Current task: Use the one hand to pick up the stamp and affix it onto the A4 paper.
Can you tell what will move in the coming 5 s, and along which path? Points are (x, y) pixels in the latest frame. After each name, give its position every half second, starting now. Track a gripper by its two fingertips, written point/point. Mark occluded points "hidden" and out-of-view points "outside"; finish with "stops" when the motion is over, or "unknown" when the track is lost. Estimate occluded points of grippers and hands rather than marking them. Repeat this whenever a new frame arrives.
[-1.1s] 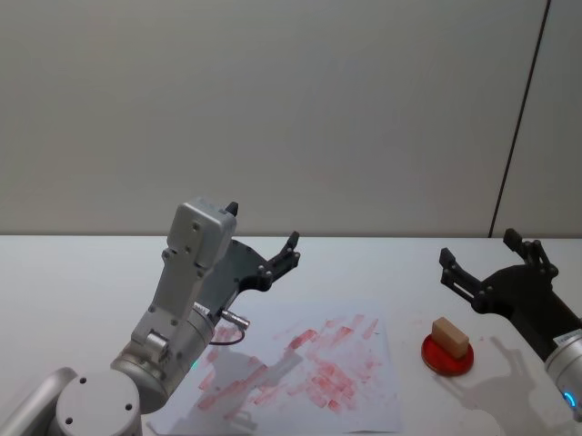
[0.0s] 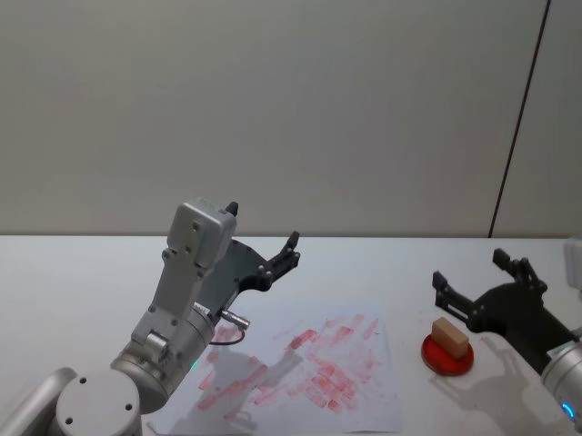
wooden stamp block: (450, 337) (450, 337) (450, 337) (450, 337) (451, 332) (426, 315) (396, 319) (380, 332) (372, 341) (377, 334) (391, 313)
robot's right gripper: (439, 281)/(494, 258) (437, 322)/(487, 296) (431, 343)/(478, 317) (436, 341)/(464, 326) (444, 331)/(455, 326) (420, 316)/(431, 310) (390, 320)/(400, 313) (373, 333)/(383, 326) (365, 343)/(375, 336) (366, 347)/(375, 340) (378, 317)/(389, 310)

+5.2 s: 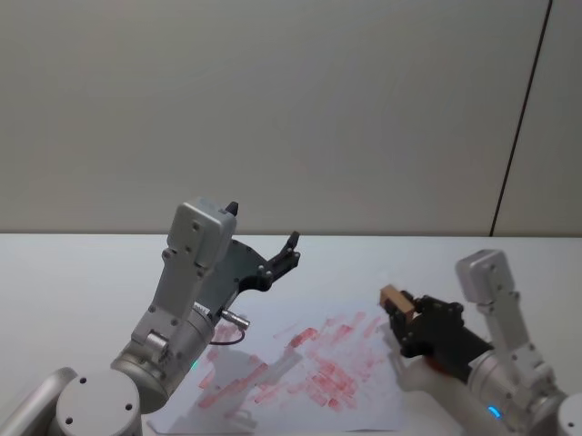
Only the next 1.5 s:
wooden stamp block: (397, 304) (423, 315) (442, 325) (447, 334)
robot's right gripper: (393, 305)/(404, 298) (423, 313)/(434, 307) (436, 328)/(447, 321) (434, 336)/(454, 325)

